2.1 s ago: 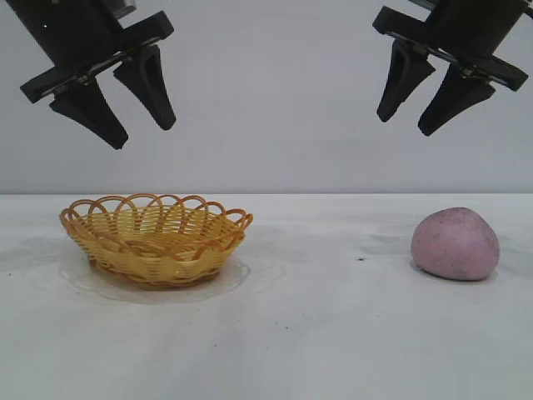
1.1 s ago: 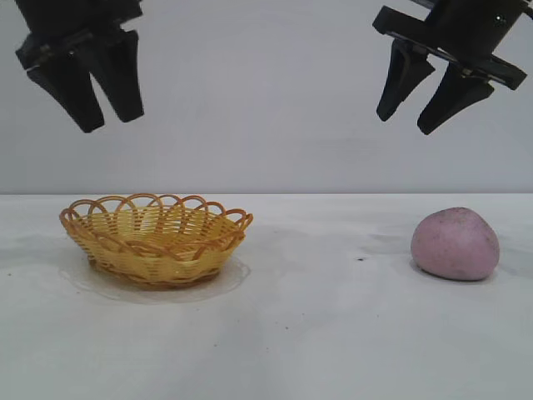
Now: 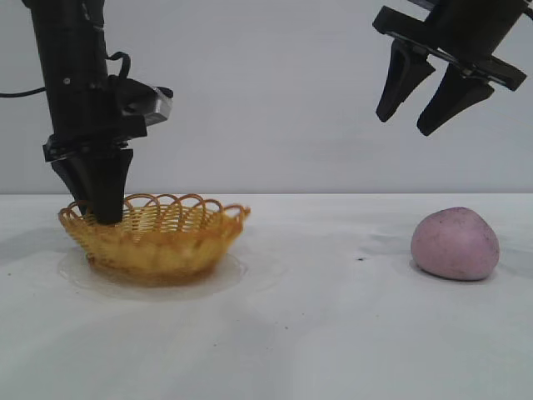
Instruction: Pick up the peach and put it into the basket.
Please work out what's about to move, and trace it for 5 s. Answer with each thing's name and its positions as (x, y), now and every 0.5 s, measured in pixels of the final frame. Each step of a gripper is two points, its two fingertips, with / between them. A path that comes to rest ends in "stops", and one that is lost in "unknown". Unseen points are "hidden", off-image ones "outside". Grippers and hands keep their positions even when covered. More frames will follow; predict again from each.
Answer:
yellow wicker basket: (154, 238) (187, 219) (222, 137) (228, 180) (243, 223) (250, 236) (252, 239) stops
robot's left gripper: (102, 231)/(109, 230) (115, 204)/(115, 204) (141, 133)/(141, 133) (149, 189)/(149, 189) (159, 235)/(159, 235) (160, 249)/(174, 240) (163, 229)/(209, 192) (89, 160)/(131, 141) outside/(9, 156) outside outside

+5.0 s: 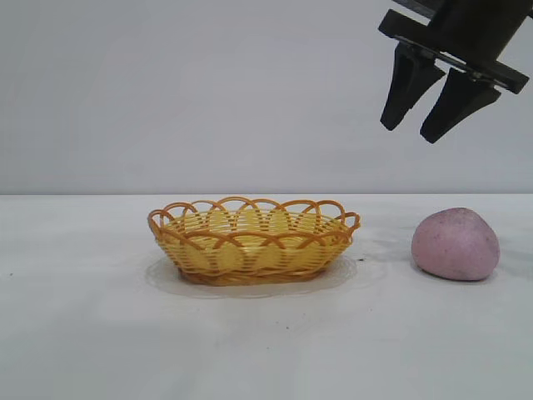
pink peach: (455, 245) (455, 245) (455, 245) (455, 245) (455, 245) (455, 245) (455, 245) (455, 246) (449, 230) (405, 157) (298, 167)
robot's right gripper: (388, 134)/(413, 143) (387, 135)/(413, 144) (388, 136)/(412, 145) (386, 135)/(411, 145) (415, 132)/(439, 140) (439, 125)/(459, 134) (469, 143)/(494, 148) (451, 205)/(477, 206) (459, 248)/(460, 247) (407, 137)/(407, 137) (287, 162)/(287, 162)

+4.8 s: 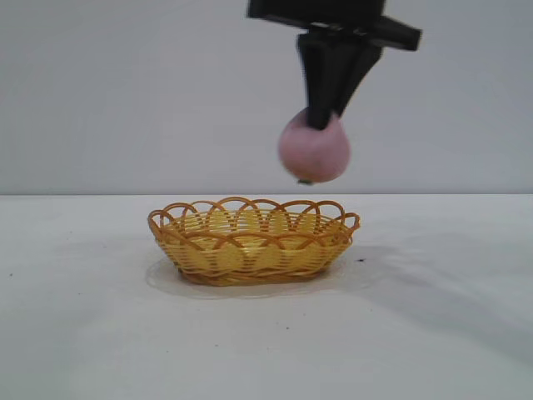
pink peach: (314, 147) (265, 210) (266, 229) stops
robot's right gripper: (314, 136)/(314, 136) (260, 189)/(273, 190) (282, 175)/(305, 176) (442, 149)/(463, 147) outside outside outside stops

